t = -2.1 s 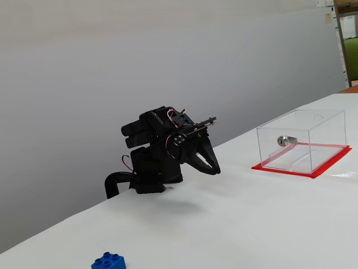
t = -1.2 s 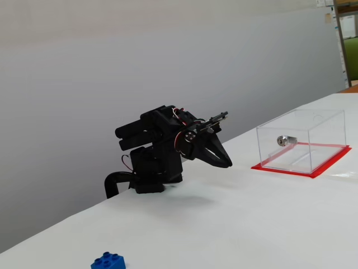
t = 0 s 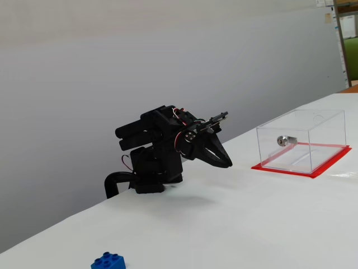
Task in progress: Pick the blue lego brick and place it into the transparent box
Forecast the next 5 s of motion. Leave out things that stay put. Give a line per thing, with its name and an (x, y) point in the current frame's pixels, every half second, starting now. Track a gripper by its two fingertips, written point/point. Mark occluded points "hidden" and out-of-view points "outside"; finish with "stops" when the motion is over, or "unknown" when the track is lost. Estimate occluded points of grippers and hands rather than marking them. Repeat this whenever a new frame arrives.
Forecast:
black robot gripper: (228, 167)/(232, 165) (228, 167)/(232, 165) (228, 167)/(232, 165) (228, 167)/(232, 165) (228, 167)/(232, 165) (227, 173)/(230, 171) (230, 138)/(234, 136) (222, 118)/(227, 116) (201, 93)/(206, 91) (178, 121)/(190, 118) (154, 161)/(174, 157)

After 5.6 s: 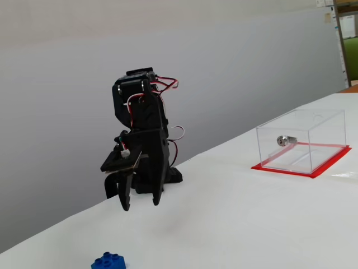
blue lego brick: (109, 265) (109, 265) (109, 265) (109, 265) (109, 265) (109, 265) (109, 265) (111, 265) (104, 250) (98, 210) (111, 143)
black robot gripper: (126, 210)/(156, 205) (105, 219)/(133, 216) (95, 231)/(123, 228) (91, 246)/(120, 244) (89, 259)/(117, 257) (91, 265)/(119, 264) (93, 268)/(121, 267) (97, 268)/(121, 268) (90, 250)/(115, 250) (83, 207)/(109, 208) (95, 143)/(123, 139)

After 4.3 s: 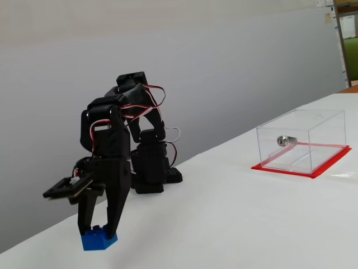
blue lego brick: (99, 239) (97, 166) (133, 107) (195, 63) (251, 68) (276, 72) (295, 87) (296, 87) (296, 89) (304, 110) (312, 132)
black robot gripper: (84, 236)/(110, 237) (81, 164)/(109, 164) (117, 112)/(145, 101) (183, 66)/(204, 53) (244, 71)/(254, 57) (275, 73)/(278, 66) (297, 87)/(298, 84) (299, 87)/(300, 85) stops

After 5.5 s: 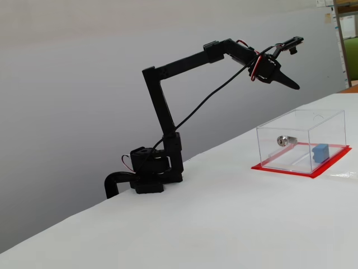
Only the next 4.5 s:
black robot gripper: (299, 89)/(299, 87) (299, 82)/(300, 80) (277, 62)/(279, 60) (242, 84)/(247, 82) (231, 110)/(236, 108) (225, 137)/(230, 135) (224, 157)/(228, 155) (224, 164)/(228, 163) (224, 168)/(228, 167) (223, 169)/(227, 168)

